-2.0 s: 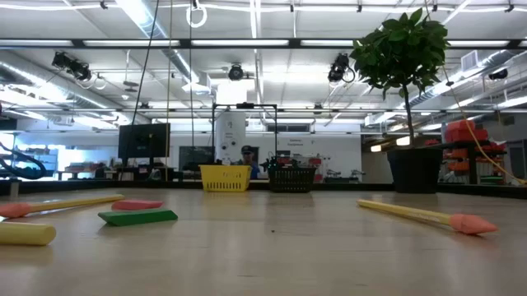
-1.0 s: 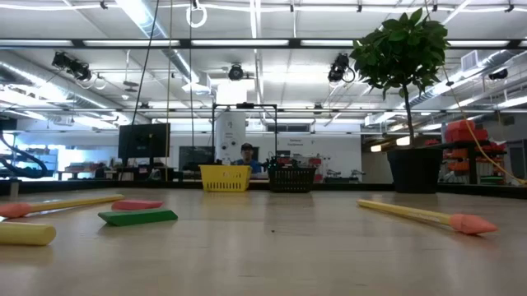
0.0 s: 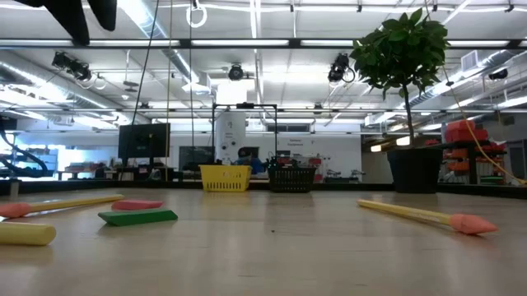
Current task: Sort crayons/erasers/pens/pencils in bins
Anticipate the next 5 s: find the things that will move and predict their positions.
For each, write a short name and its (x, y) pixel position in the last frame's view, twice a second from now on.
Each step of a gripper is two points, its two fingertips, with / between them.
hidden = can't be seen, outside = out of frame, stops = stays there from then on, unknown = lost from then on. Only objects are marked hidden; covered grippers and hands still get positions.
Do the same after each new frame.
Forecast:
yellow pencil with pink eraser cap: (54, 206) (54, 206) (54, 206) (50, 206) (46, 205) (58, 199) (136, 172) (221, 182) (283, 194) (345, 206) (378, 214)
robot's left gripper: (84, 43)/(110, 29) (59, 95)/(93, 90) (36, 162)/(76, 162) (29, 203)/(69, 202) (41, 212)/(69, 210) (49, 212)/(58, 212) (112, 183)/(119, 181) (221, 100)/(222, 100) (252, 75)/(254, 74) (232, 43)/(233, 42) (207, 5)/(208, 3)
robot's right gripper: outside outside outside outside outside outside outside outside outside outside (426, 8)/(440, 31)

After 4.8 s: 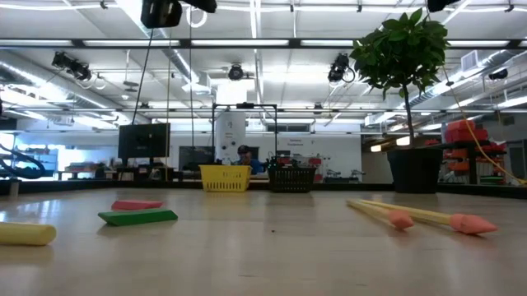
yellow pencil with pink eraser cap: (382, 214) (373, 214) (363, 214) (357, 214) (357, 214) (357, 214) (353, 213) (333, 212) stops
yellow pencil with pink eraser cap: (431, 216) (431, 216) (431, 216) (431, 216) (431, 216) (430, 216) (428, 207) (420, 164) (445, 50) hidden hidden
robot's left gripper: (215, 12)/(217, 9) outside outside outside outside outside outside outside outside outside outside
robot's right gripper: outside/(440, 7) (454, 32)/(461, 59) (421, 124)/(434, 137) (456, 192)/(478, 199) (443, 202)/(471, 206) (444, 228)/(470, 231) (426, 227)/(432, 227) (434, 174)/(436, 175) outside outside outside

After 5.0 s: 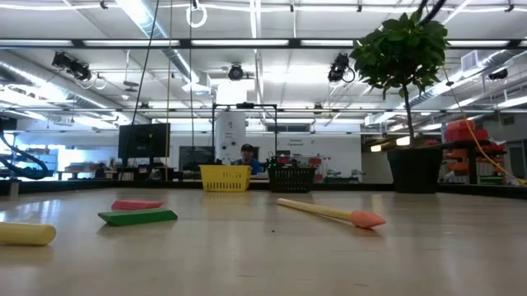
robot's left gripper: outside outside outside outside outside outside (137, 19)/outside (156, 139)/(129, 130) (153, 190)/(120, 187) (143, 194)/(108, 195) (155, 189)/(124, 190)
robot's right gripper: outside outside outside (381, 39)/(394, 56) (302, 162)/(318, 171) outside/(262, 13) outside outside outside outside outside

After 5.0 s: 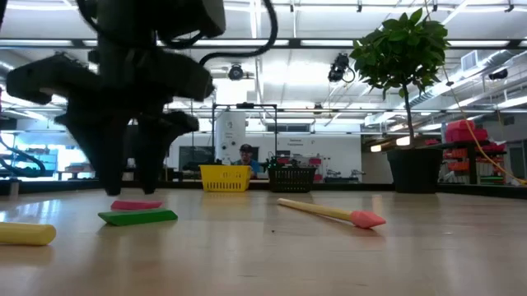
pink eraser: (137, 205) (137, 205) (168, 171) (207, 130) (239, 113) (259, 134) (280, 155) hidden hidden hidden hidden
robot's left gripper: (153, 192)/(121, 193) (147, 209)/(117, 213) (153, 209)/(136, 212) (162, 172)/(156, 171) (269, 81)/(270, 79) (290, 101)/(292, 101) (284, 151)/(286, 150) (282, 158)/(287, 157) (269, 130)/(277, 124) (238, 87)/(243, 76) (237, 6)/outside

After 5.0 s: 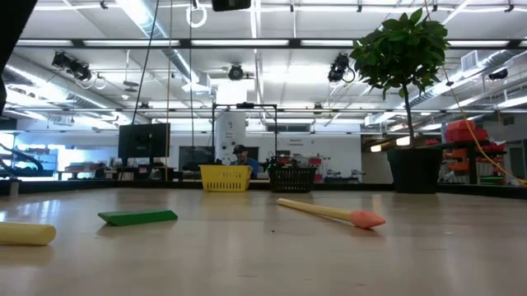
green eraser: (137, 217) (137, 217) (137, 217) (137, 217) (137, 217) (151, 210) (184, 191) (217, 173) (283, 111) hidden hidden
robot's left gripper: (237, 6)/outside (202, 21)/(206, 11) (151, 106)/(163, 92) (133, 164)/(160, 160) (123, 196)/(159, 193) (116, 220)/(146, 223) (131, 220)/(148, 222) (188, 194)/(200, 193) (284, 102)/(292, 98) (289, 110)/(295, 108) (289, 152)/(297, 150)

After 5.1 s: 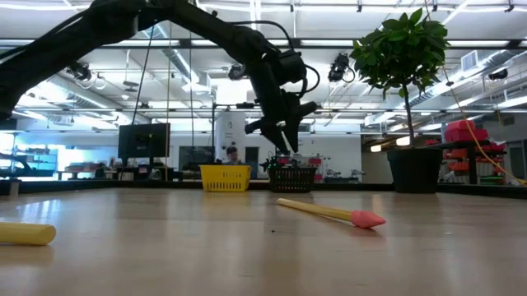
robot's left gripper: (287, 153)/(297, 151) (275, 123)/(288, 118) (283, 22)/(291, 8) outside outside outside outside outside outside outside outside
robot's right gripper: outside outside outside outside outside/(370, 29) (293, 83)/(329, 114) (303, 92)/(339, 120) (333, 129)/(358, 151) (301, 145)/(337, 165) (309, 173)/(348, 191) (328, 183)/(354, 194)

